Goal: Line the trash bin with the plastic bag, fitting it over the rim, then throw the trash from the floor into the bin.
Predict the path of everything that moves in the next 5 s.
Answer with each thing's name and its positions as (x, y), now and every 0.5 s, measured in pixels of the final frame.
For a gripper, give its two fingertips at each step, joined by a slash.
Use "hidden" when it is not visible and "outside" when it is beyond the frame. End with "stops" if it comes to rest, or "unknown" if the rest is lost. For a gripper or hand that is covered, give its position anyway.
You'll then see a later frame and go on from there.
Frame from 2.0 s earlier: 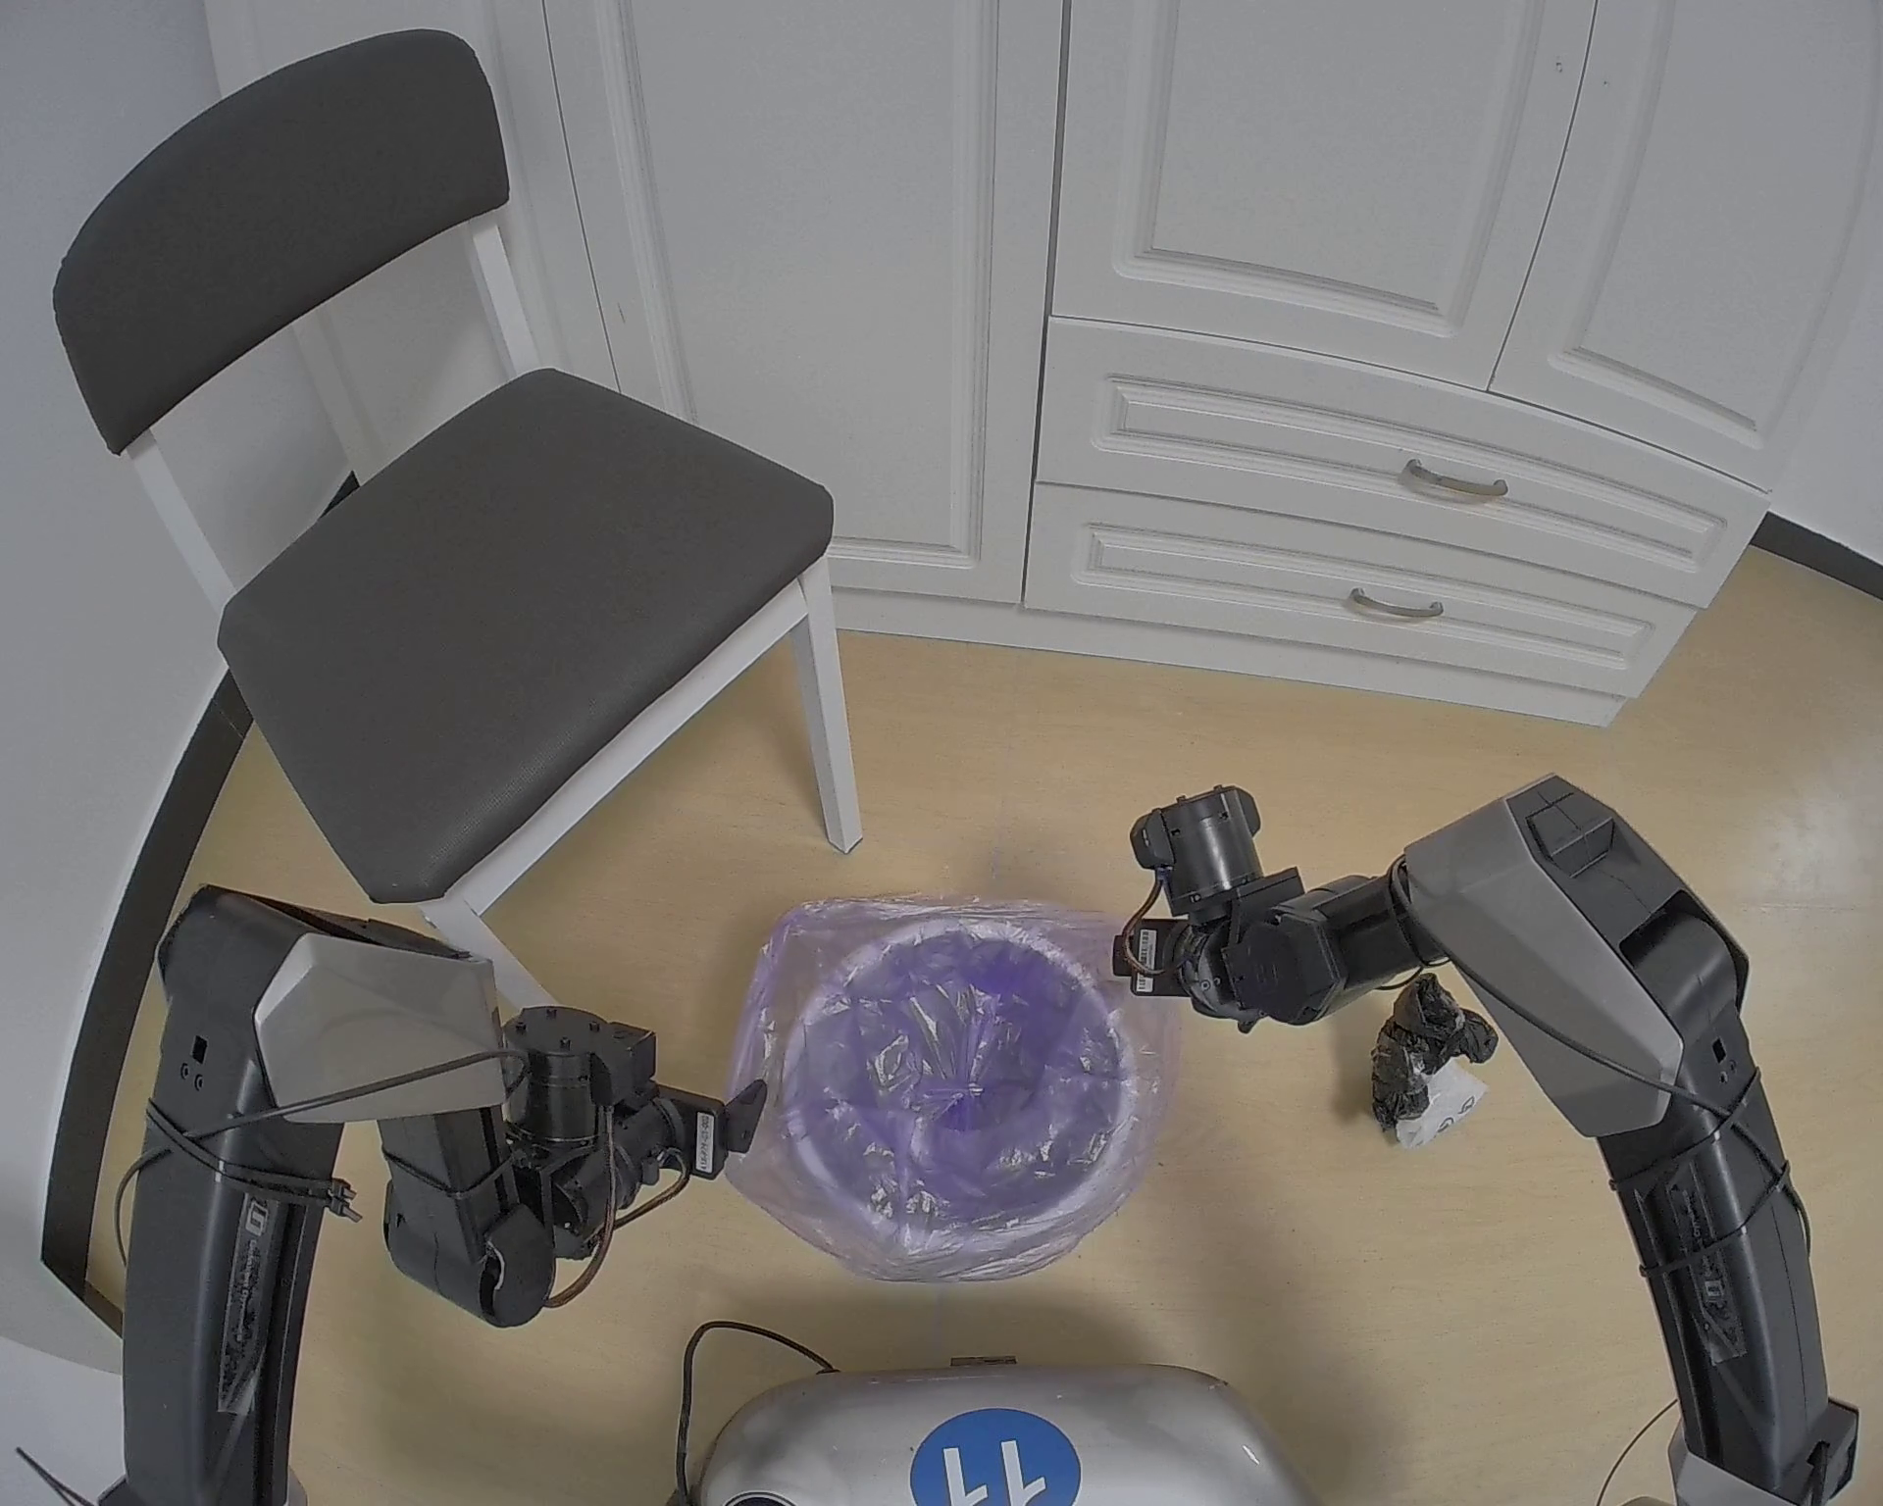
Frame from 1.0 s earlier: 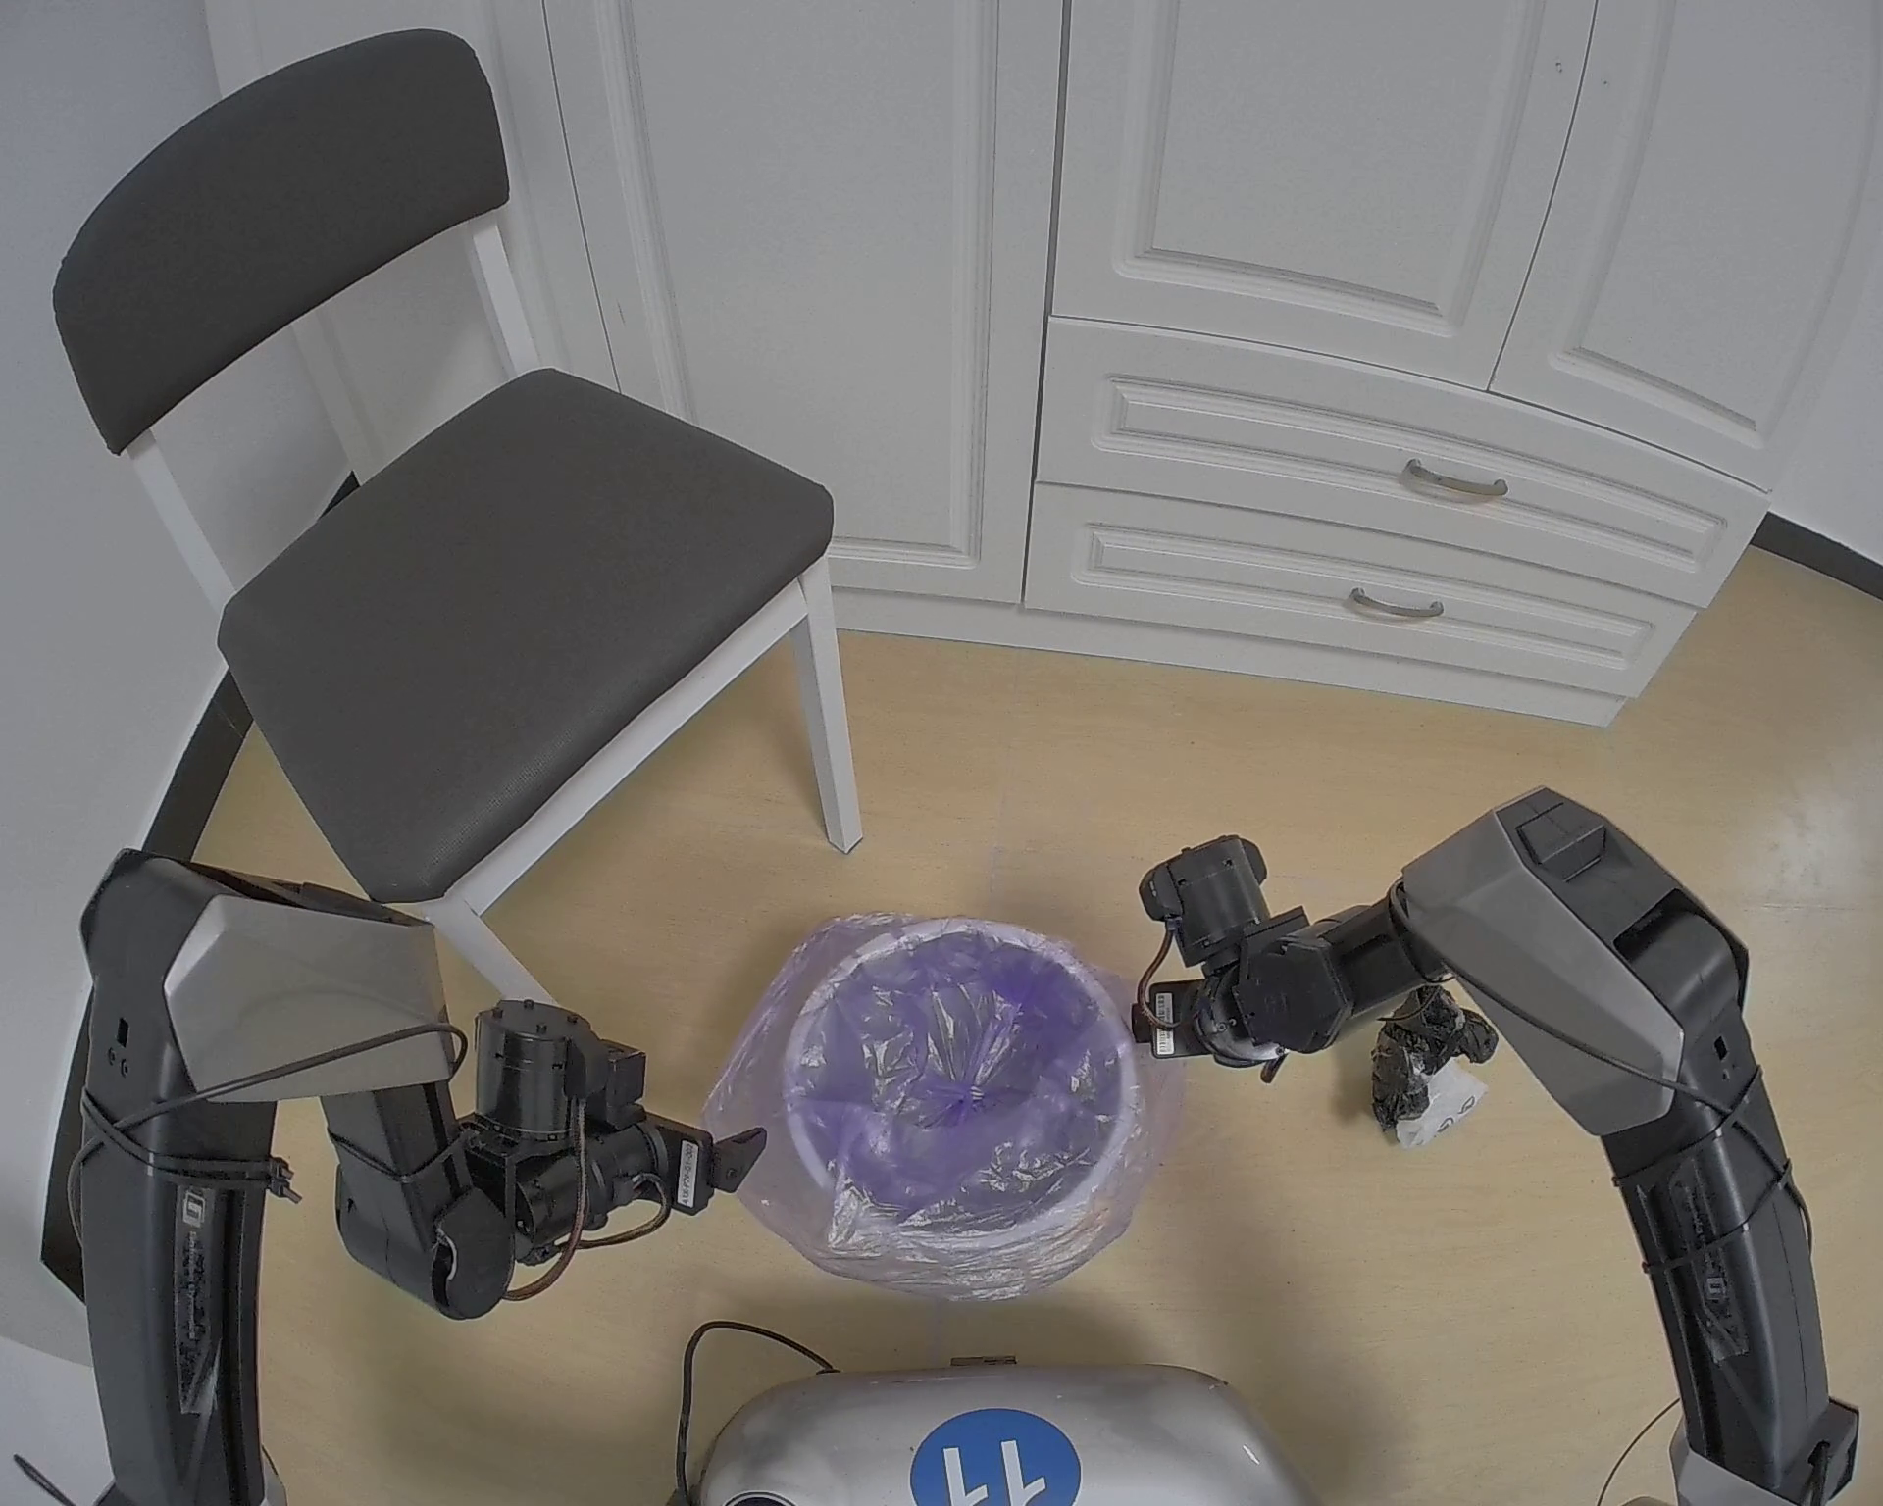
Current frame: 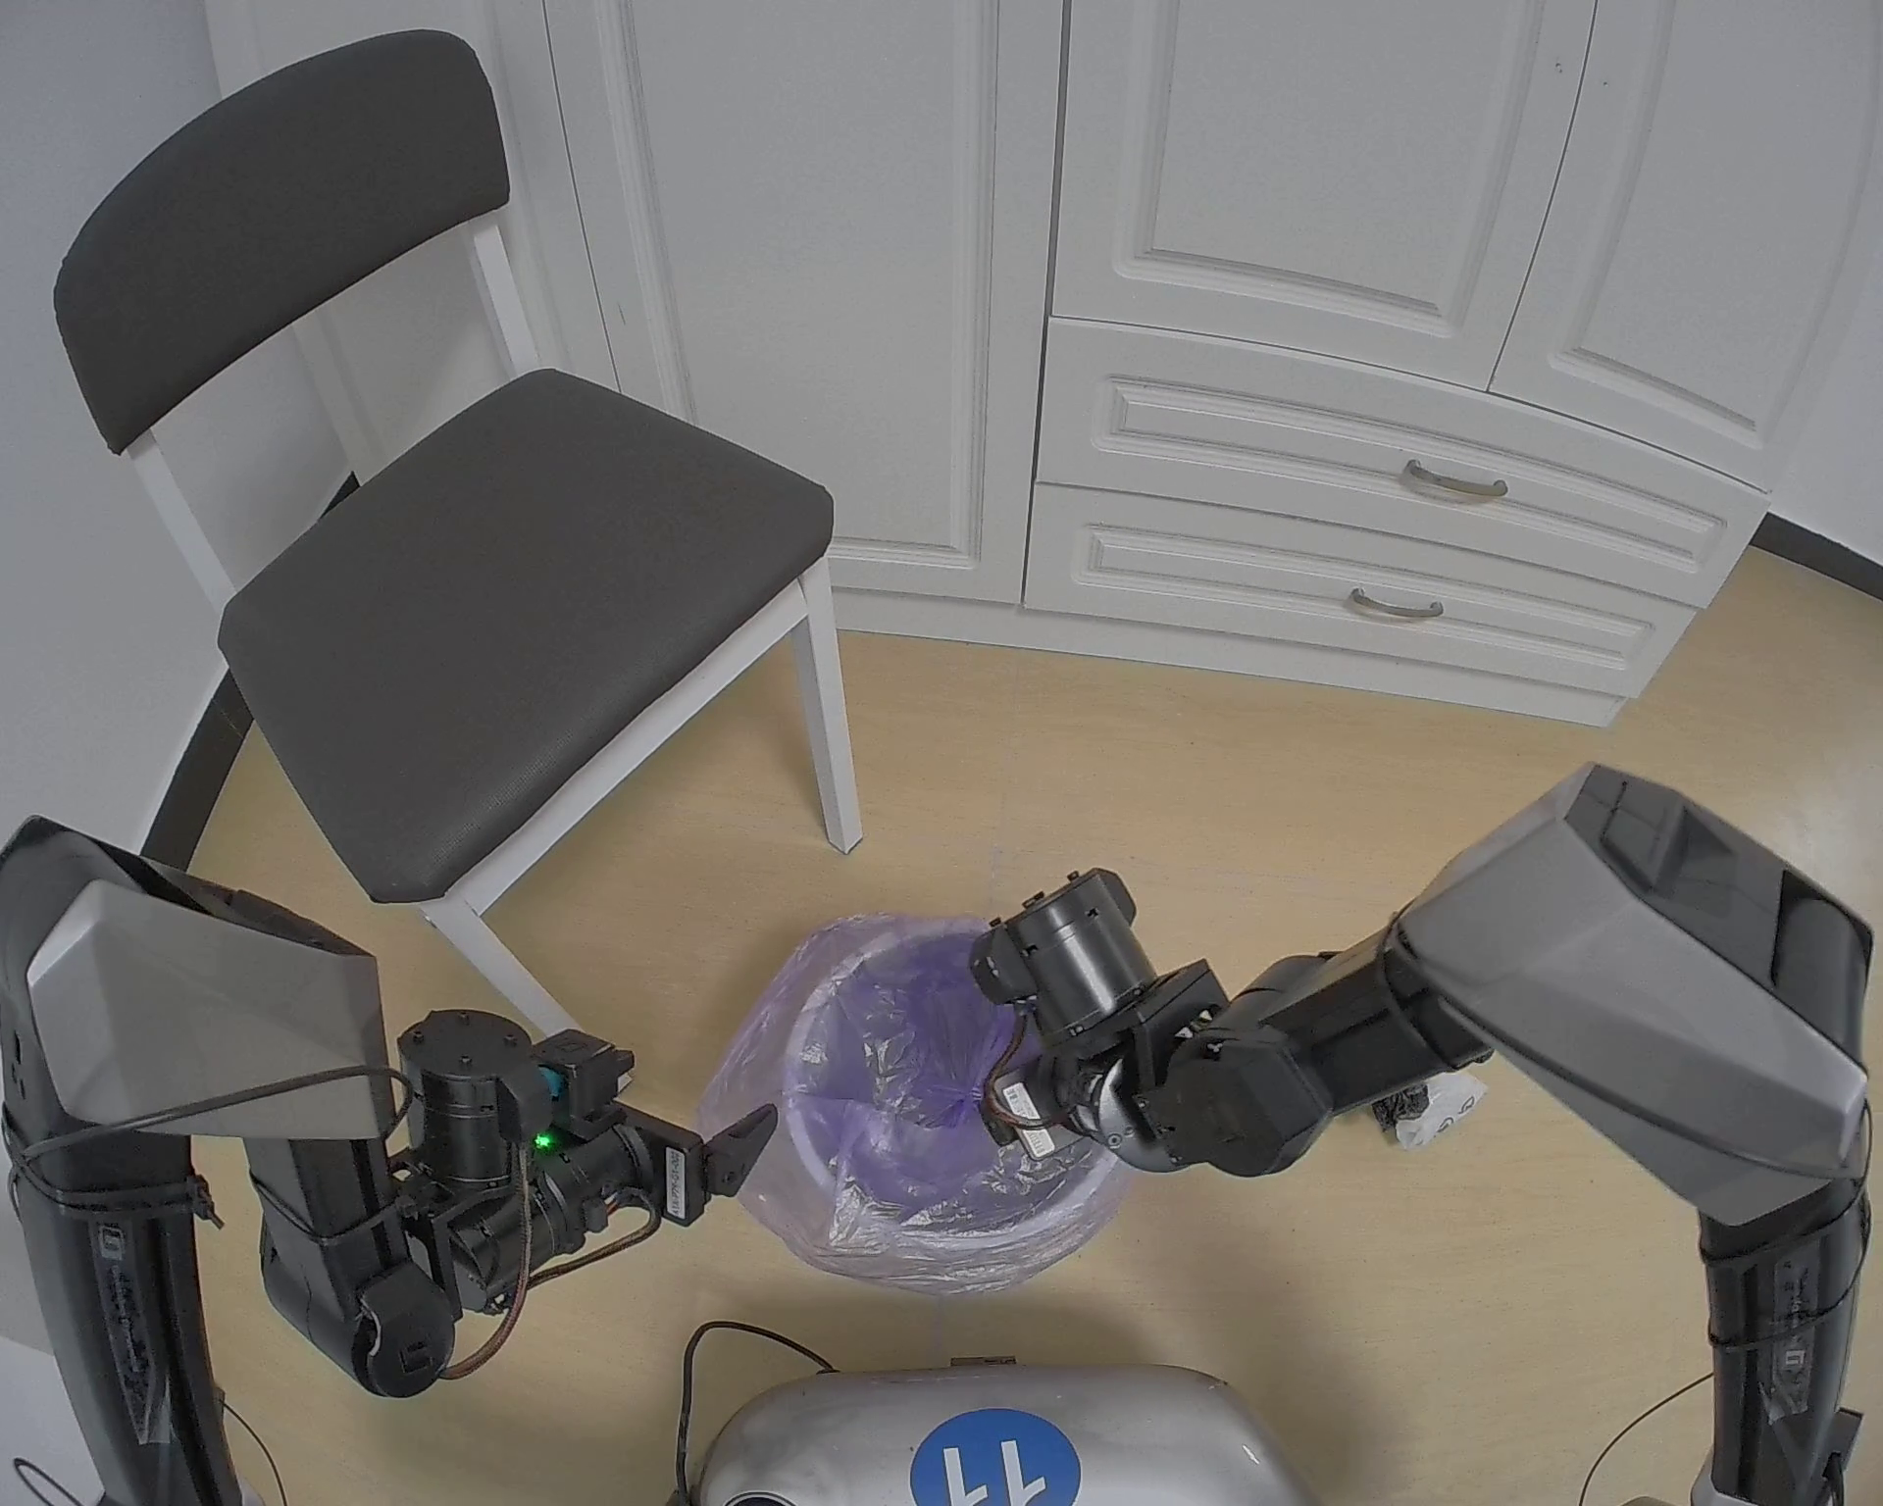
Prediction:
purple plastic bag: (947, 1100) (945, 1100) (945, 1102) (945, 1103) (948, 1073) (959, 1041) (969, 1027) stops
white round trash bin: (959, 1083) (959, 1083) (959, 1083) (959, 1083) (965, 1060) (973, 1027) (979, 1010) stops
robot's left gripper: (629, 1060)/(766, 1110) (567, 991)/(709, 1030) (546, 981)/(686, 1016) (545, 981)/(686, 1017) (547, 985)/(688, 1021) (552, 994)/(692, 1029) (556, 1005)/(695, 1040) (558, 1013)/(697, 1048) (550, 1012)/(687, 1046) stops
robot's right gripper: (1006, 1093)/(1142, 1019) (947, 1094)/(1068, 1014) (933, 1206)/(1042, 1106) (910, 1241)/(1016, 1138) (889, 1204)/(994, 1110) (901, 1149)/(999, 1056) (922, 1151)/(1019, 1059) (929, 1206)/(1031, 1098) (926, 1042)/(1049, 941) (1004, 1033)/(1112, 941) (1057, 1050)/(1155, 956)

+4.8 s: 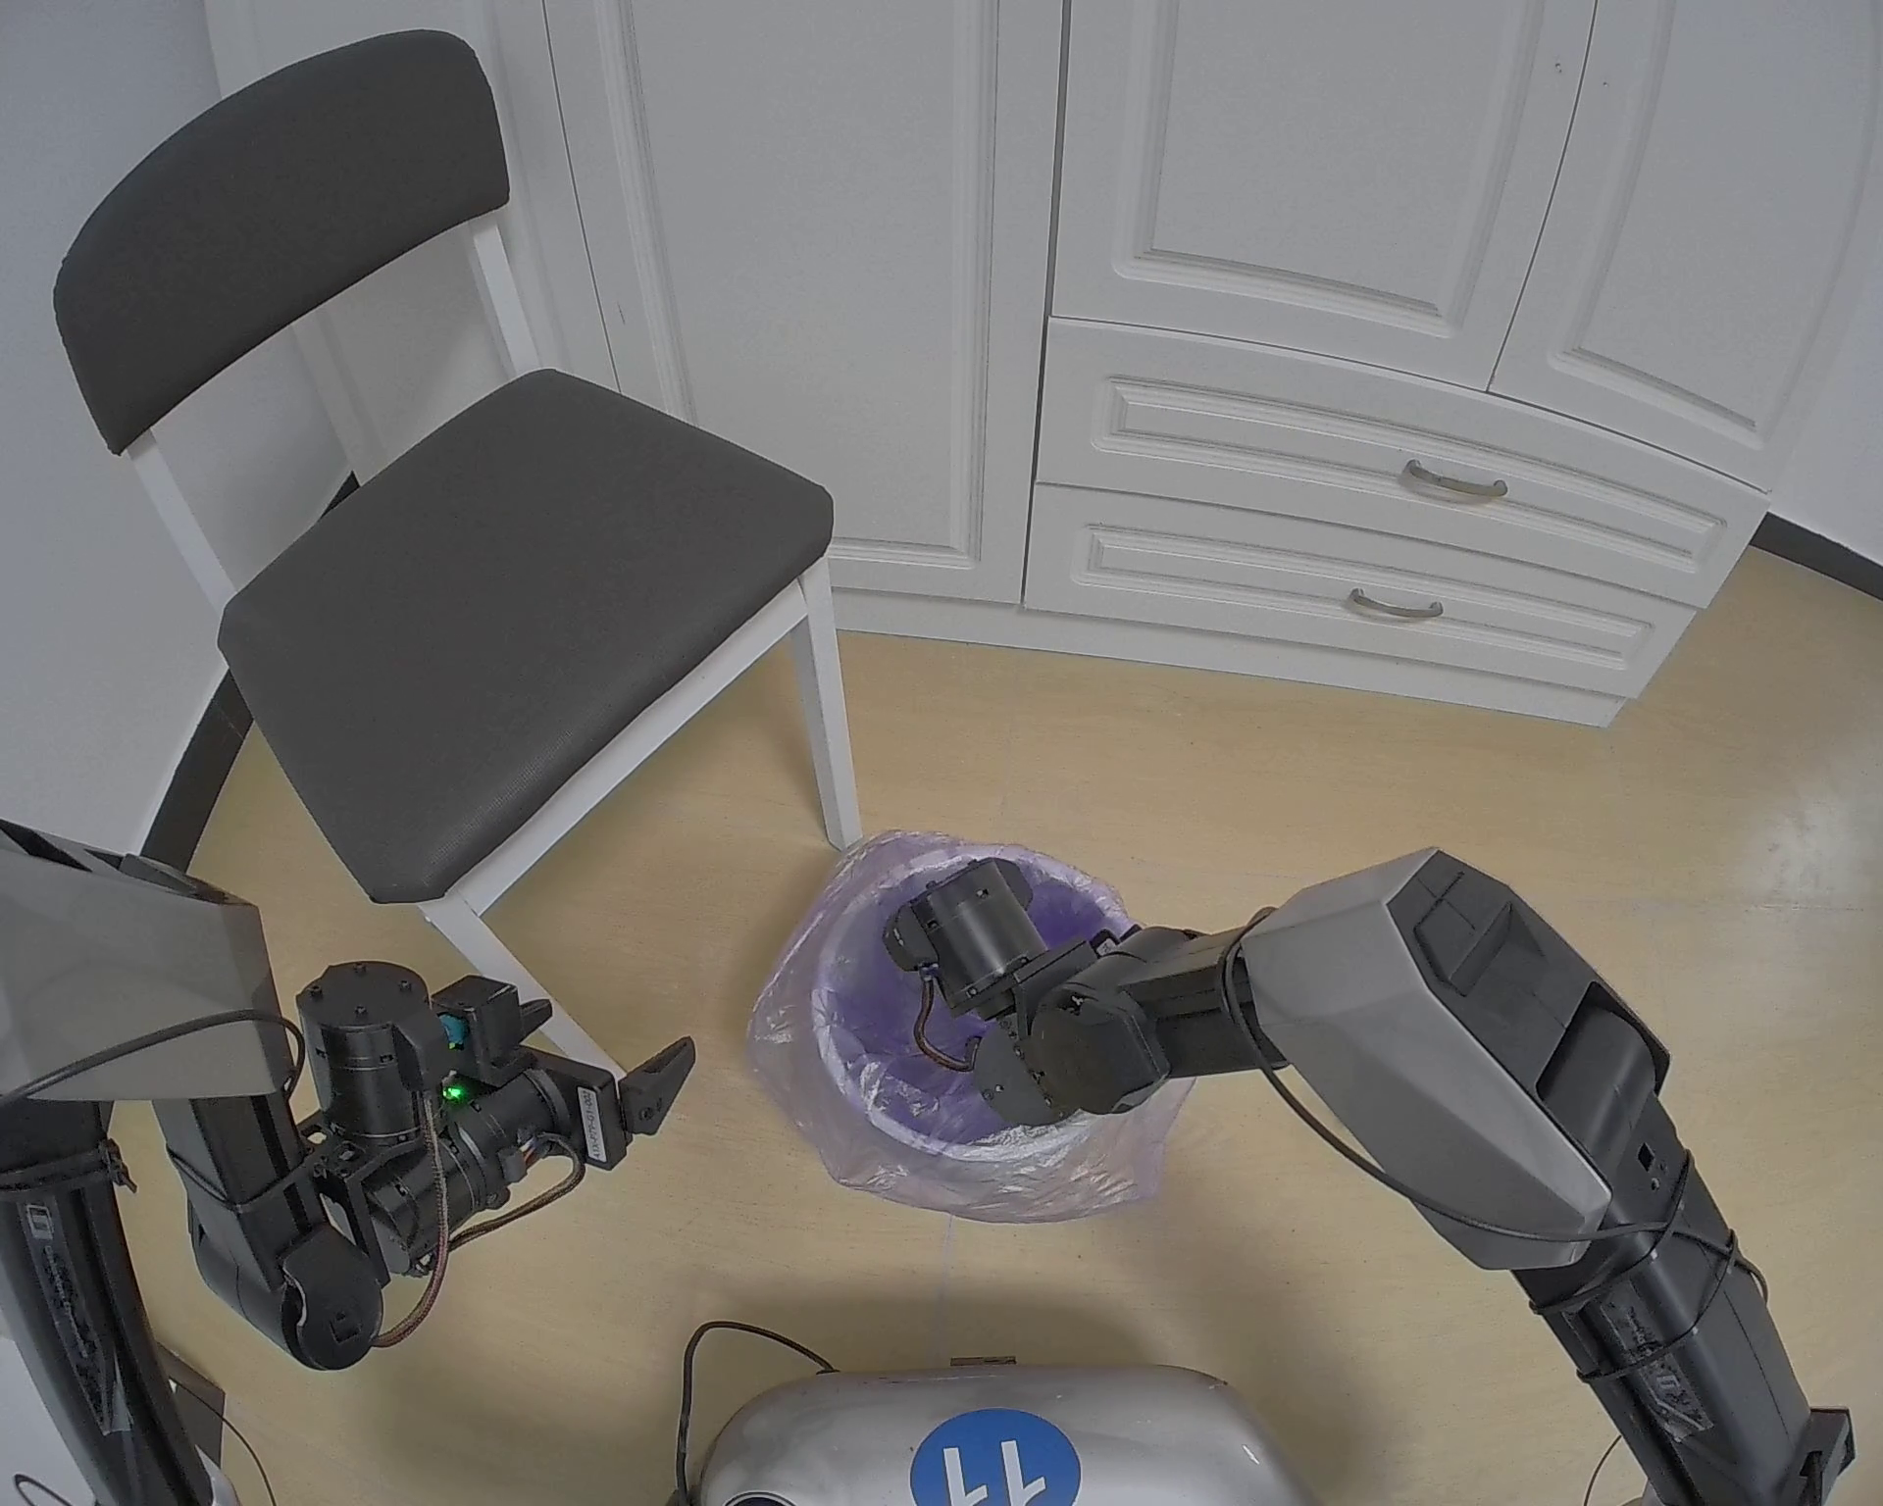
robot's right gripper: (1037, 1039)/(1138, 946) (1101, 1059)/(1198, 964) (1130, 1056)/(1233, 959) (1105, 1064)/(1211, 967) (989, 981)/(1101, 889) (959, 984)/(1065, 909) (954, 1011)/(1056, 937) (898, 1024)/(1000, 943) (882, 992)/(986, 907) (936, 956)/(1038, 869) (902, 944)/(1015, 860)

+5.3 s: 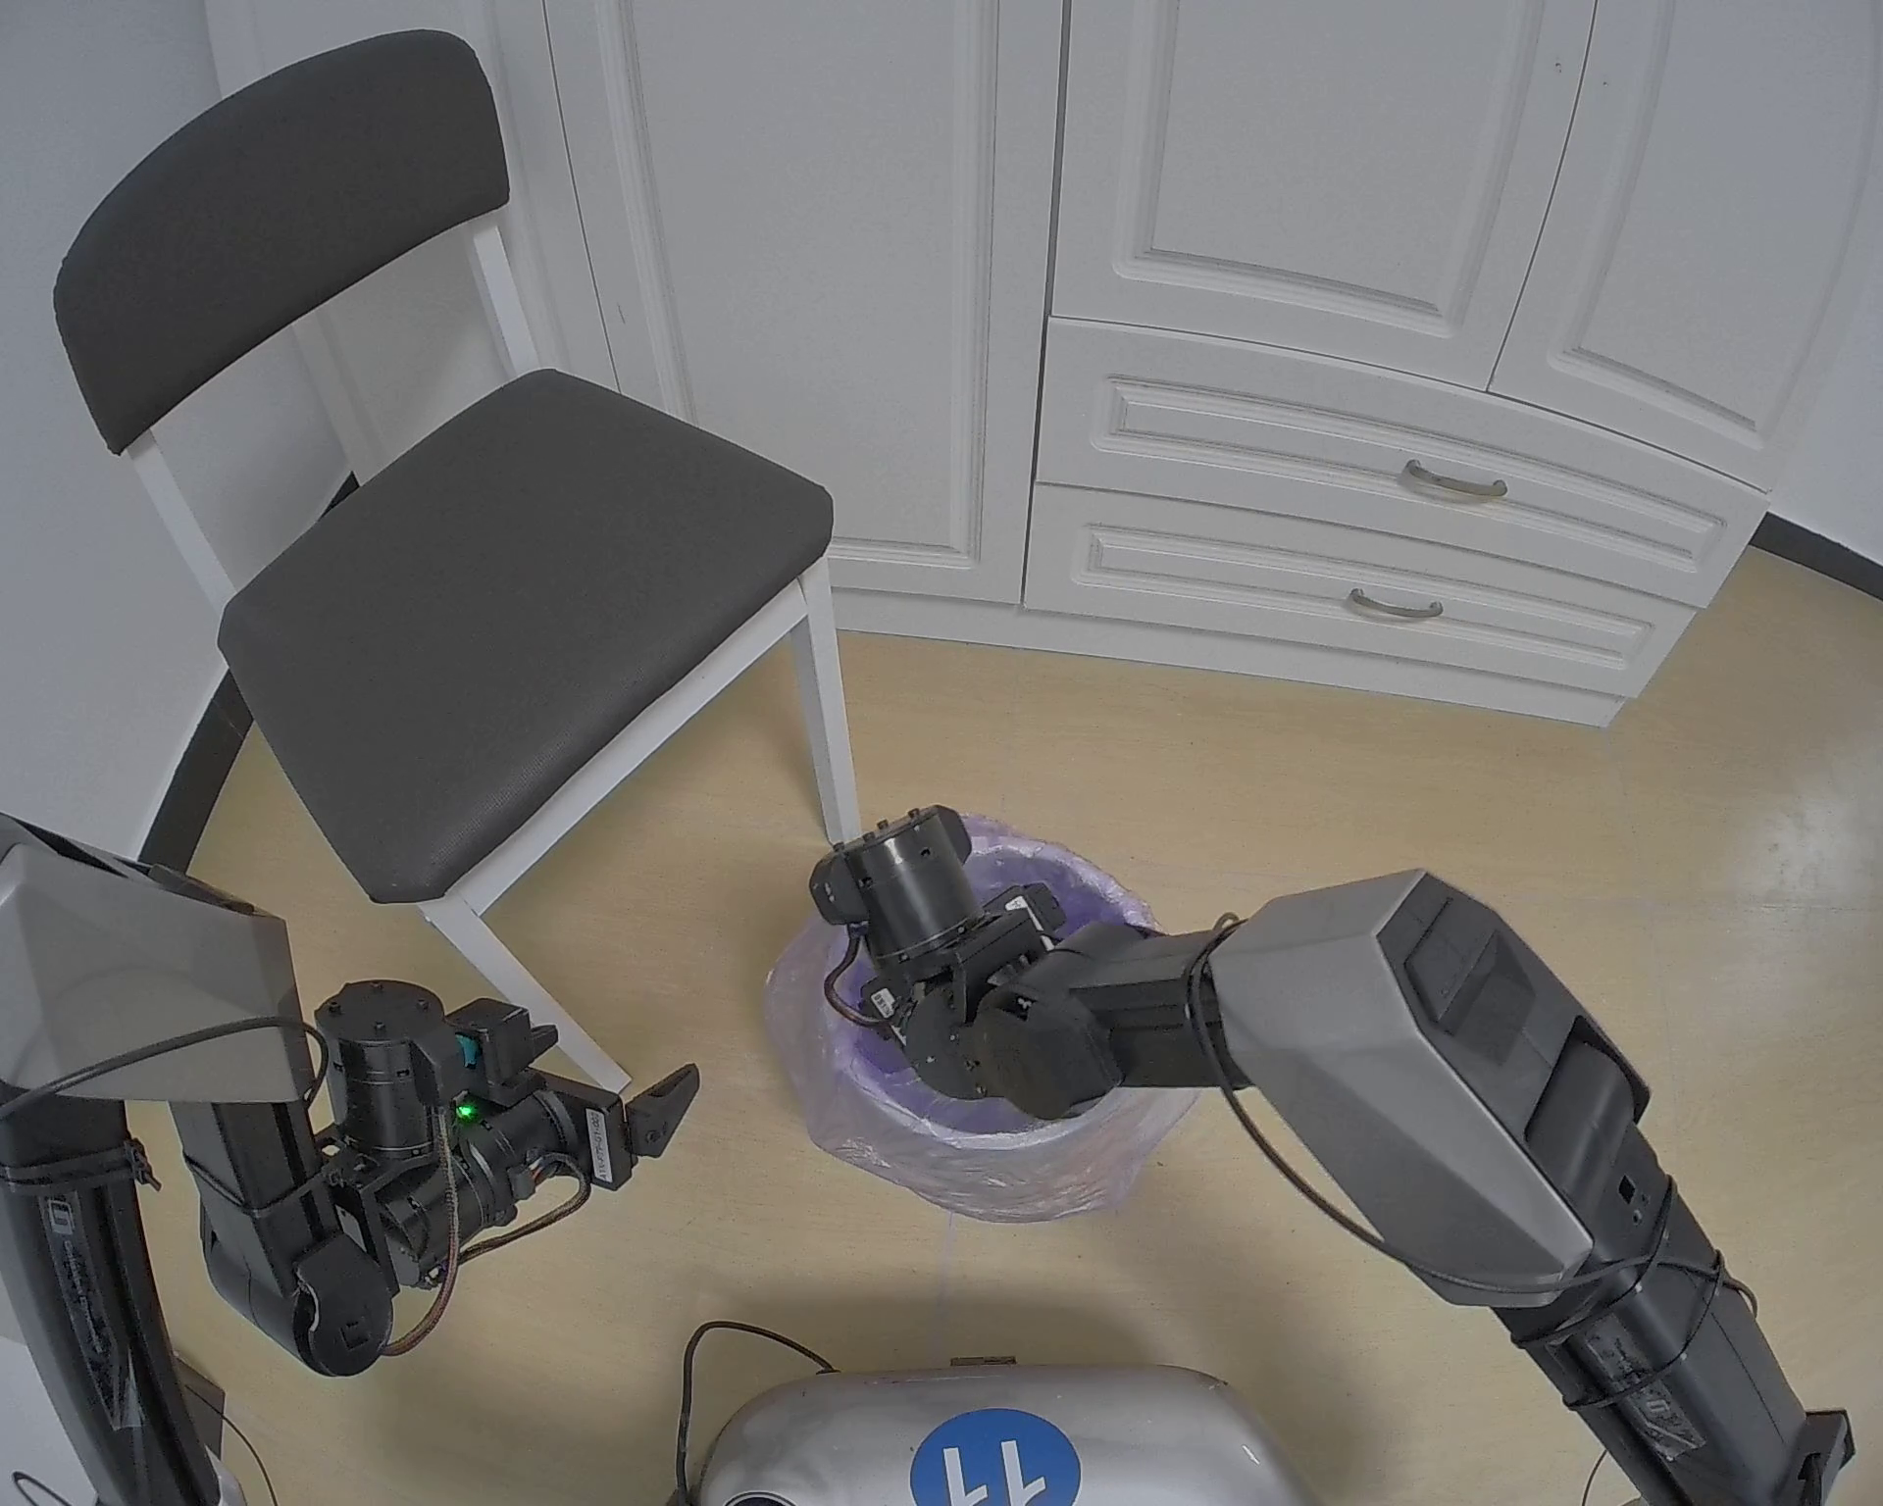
robot's left gripper: (553, 1035)/(688, 1070) (553, 1035)/(688, 1070) (554, 1038)/(689, 1074) (556, 1040)/(691, 1076) (557, 1042)/(692, 1078) (557, 1043)/(692, 1079) (564, 1052)/(698, 1089) (616, 1040)/(746, 1084) (670, 953)/(789, 988) (695, 909)/(799, 954) (727, 934)/(827, 974)
robot's right gripper: (897, 979)/(1017, 899) (894, 1009)/(1027, 952) (881, 1008)/(1009, 951) (834, 1047)/(959, 981) (839, 1070)/(955, 997) (847, 1078)/(952, 991) (803, 1090)/(922, 1001) (941, 1140)/(1086, 1048) (1144, 998)/(1310, 944) (1274, 901)/(1425, 878) (1328, 890)/(1465, 877)

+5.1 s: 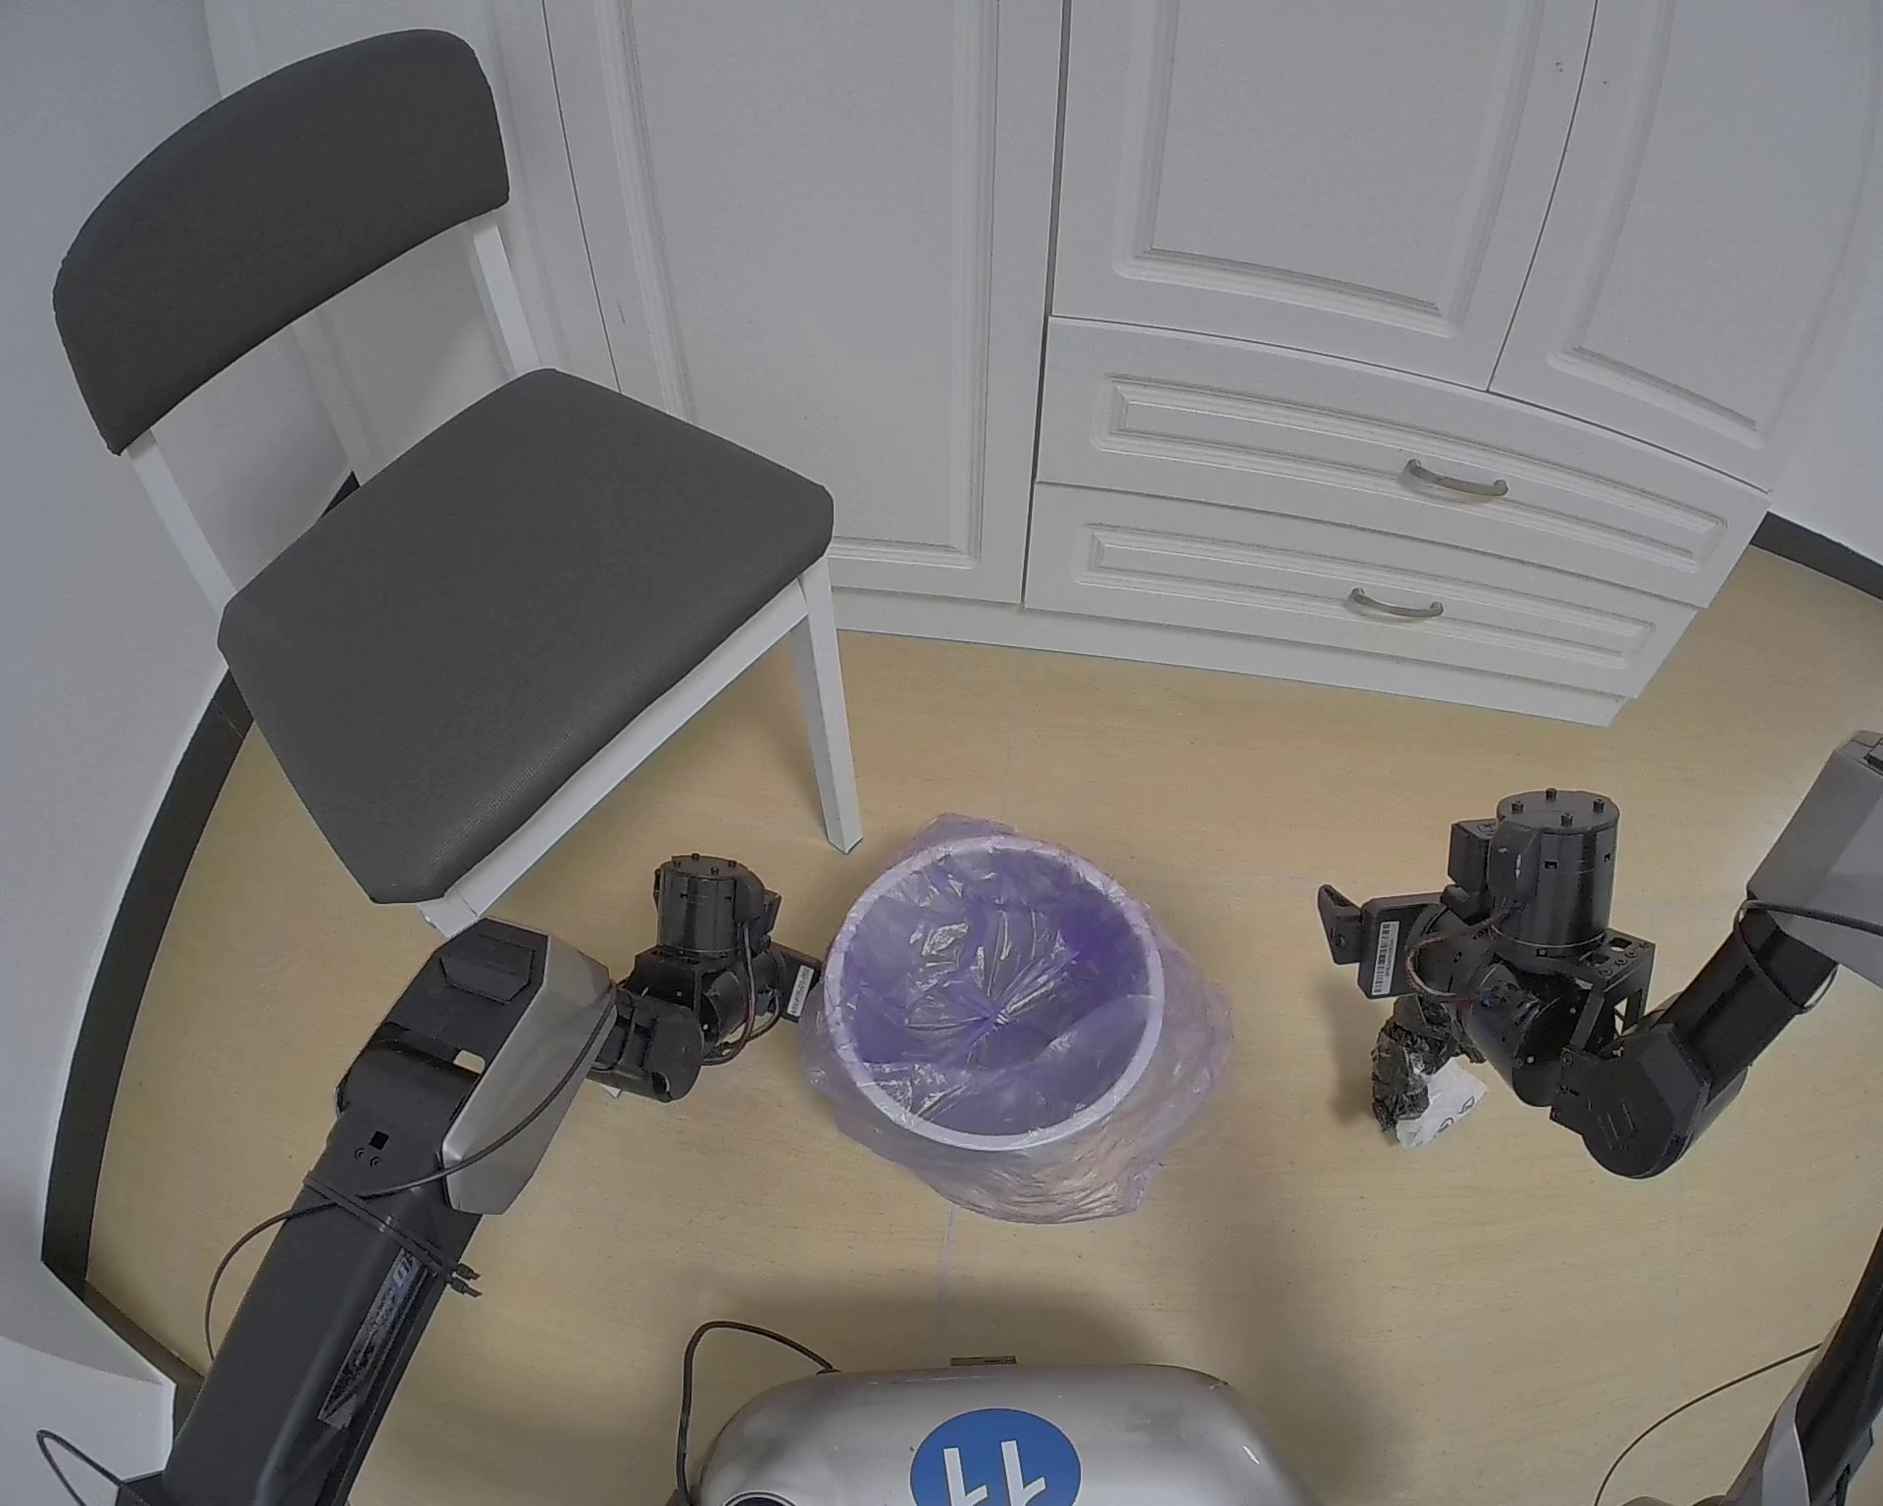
robot's left gripper: (728, 917)/(830, 956) (664, 945)/(769, 994) (635, 936)/(752, 1007) (665, 915)/(806, 1018) (594, 838)/(772, 937) (474, 766)/(660, 835) (383, 778)/(548, 843) (387, 780)/(540, 816) (413, 791)/(563, 808) (420, 736)/(552, 715) (437, 764)/(567, 763)
robot's right gripper: (1331, 894)/(1467, 881) (1374, 900)/(1508, 879) (1429, 923)/(1556, 886) (1461, 917)/(1586, 881) (1463, 921)/(1587, 885) (1472, 920)/(1593, 887) (1472, 926)/(1592, 895) (1464, 952)/(1579, 924) (1414, 1039)/(1519, 1029) (1373, 1010)/(1471, 1027) (1375, 996)/(1471, 1014)

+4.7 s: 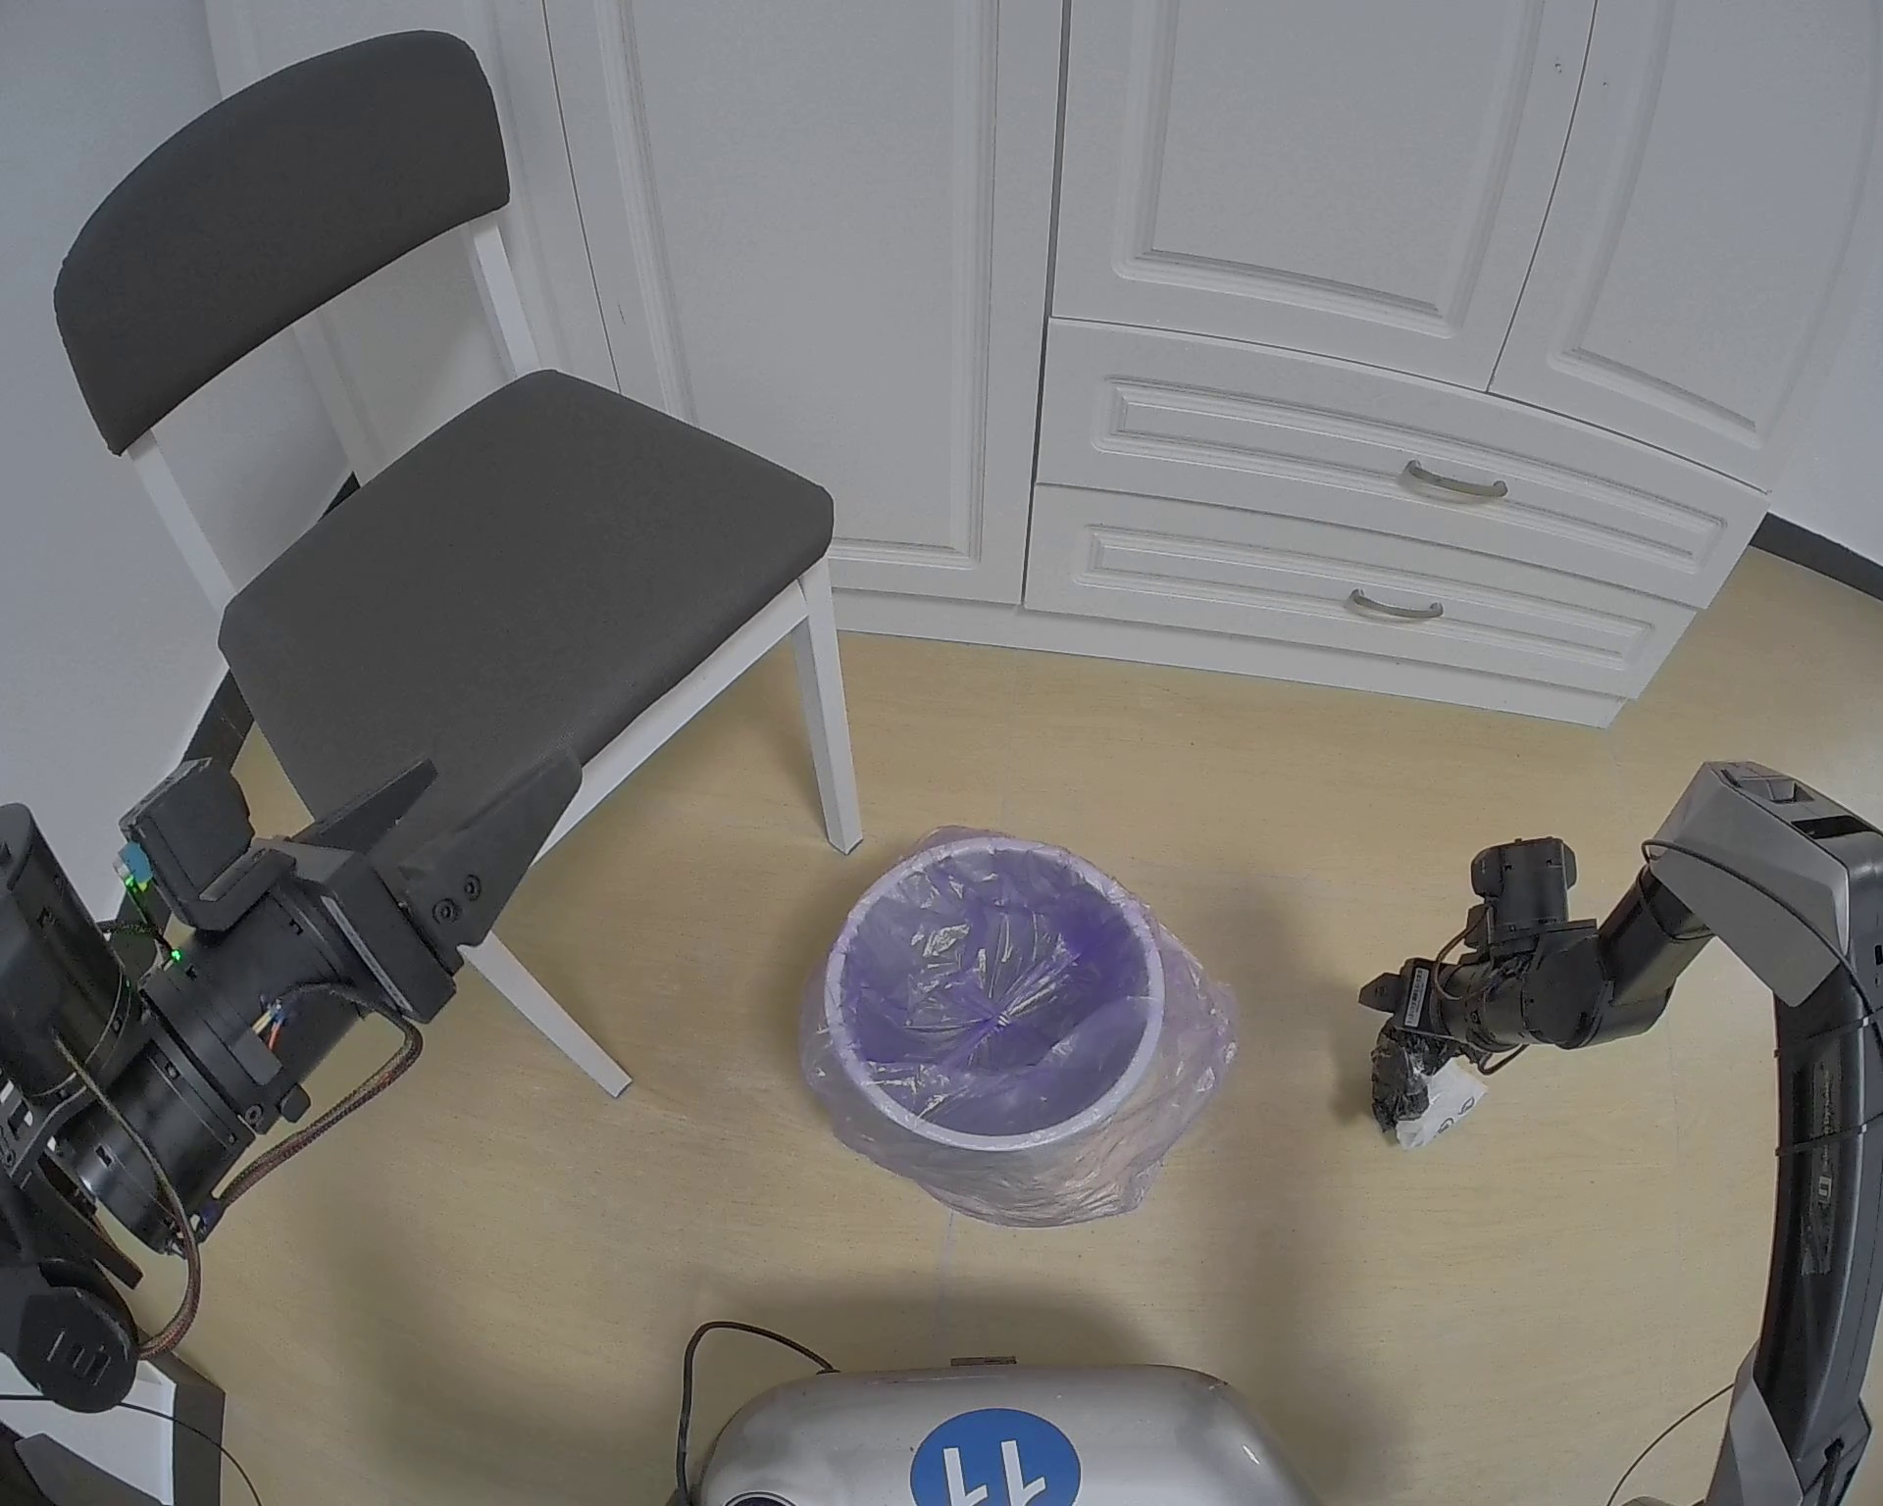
crumpled black wrapper with white label: (1430, 1062) (1430, 1062) (1430, 1062) (1430, 1062) (1430, 1062) (1430, 1064) (1430, 1069) (1437, 1078) (1422, 1061) (1419, 1031) (1439, 977)
robot's left gripper: (426, 768)/(562, 760) (467, 803)/(591, 827) (451, 898)/(583, 903) (399, 821)/(527, 809) (390, 816)/(516, 801) (393, 826)/(520, 810) (385, 826)/(511, 809) (379, 819)/(505, 800) (370, 811)/(494, 790) (360, 803)/(483, 782) (339, 787)/(459, 766)
robot's right gripper: (1371, 999)/(1468, 1016) (1393, 990)/(1491, 1006) (1396, 987)/(1496, 996) (1388, 1009)/(1486, 1017) (1387, 1012)/(1482, 1021) (1386, 1030)/(1479, 1039) (1382, 1044)/(1474, 1054) (1424, 1051)/(1431, 1052) (1404, 1060)/(1411, 1061) (1404, 1032)/(1412, 1033) (1436, 976)/(1444, 975)

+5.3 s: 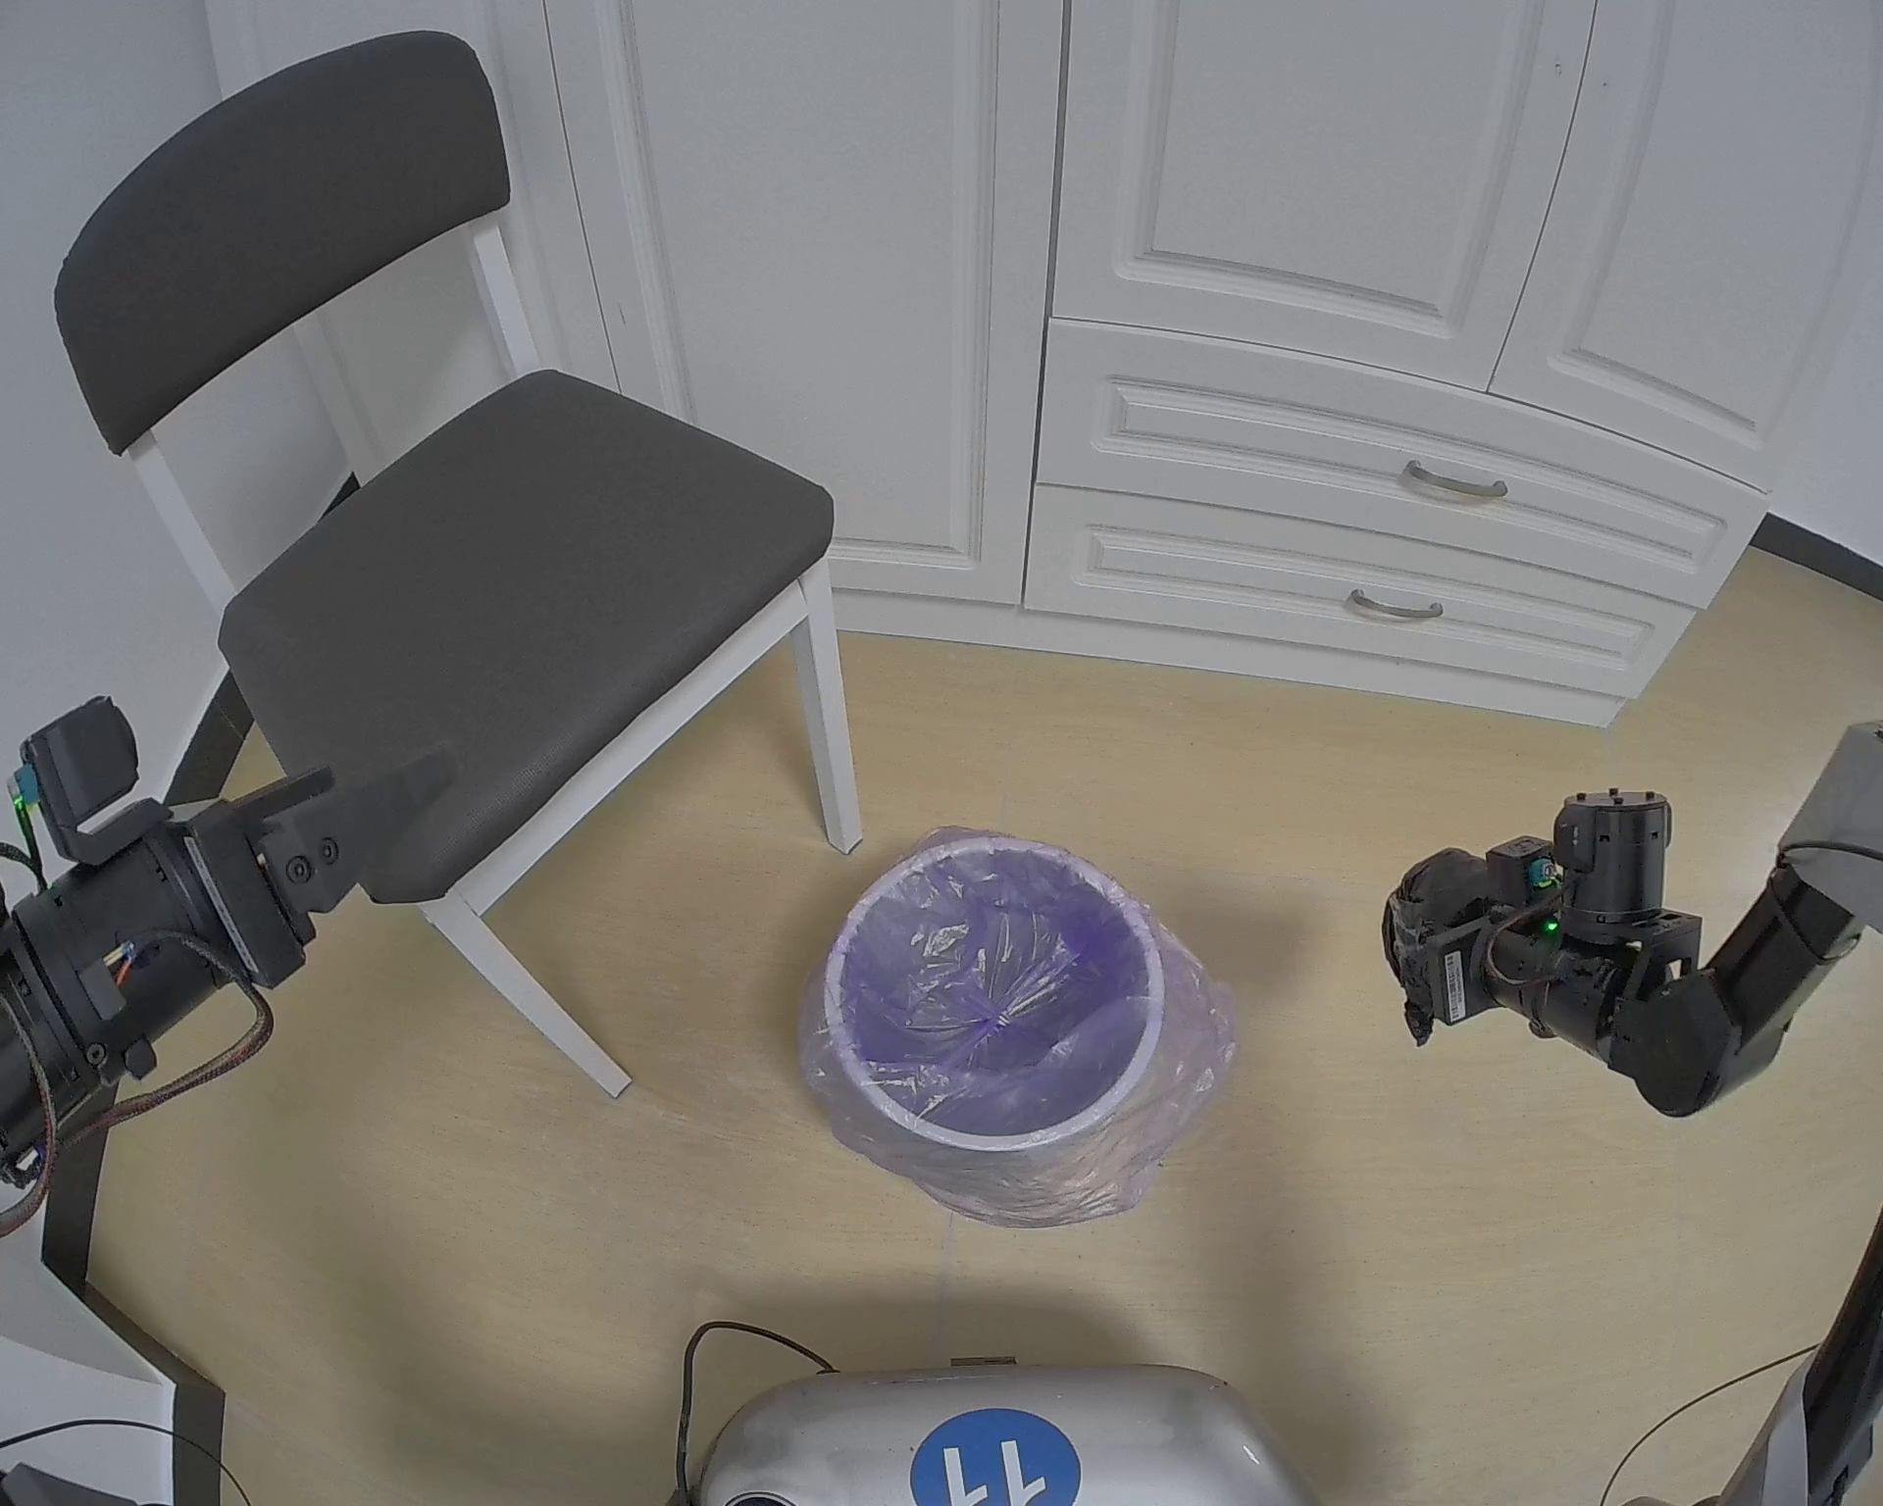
crumpled black wrapper with white label: (1448, 932) (1347, 907) (1162, 921) (1080, 874) (1033, 847) (1016, 901) (1000, 974) (986, 1018) (986, 997) (1009, 994) (1003, 1024)
robot's left gripper: (324, 773)/(441, 752) (307, 755)/(421, 733) (286, 736)/(395, 712) (277, 728)/(384, 705) (276, 724)/(383, 701) (276, 710)/(383, 684) (274, 704)/(381, 677) stops
robot's right gripper: (1445, 926)/(1454, 922) (1370, 899)/(1381, 893) (1158, 917)/(1171, 911) (1065, 860)/(1079, 858) (1033, 796)/(1045, 802) (1022, 853)/(1032, 859) (1011, 908)/(1021, 913) (964, 1006)/(975, 1010) (986, 943)/(997, 948) (1011, 950)/(1022, 955) (1009, 982)/(1019, 986)

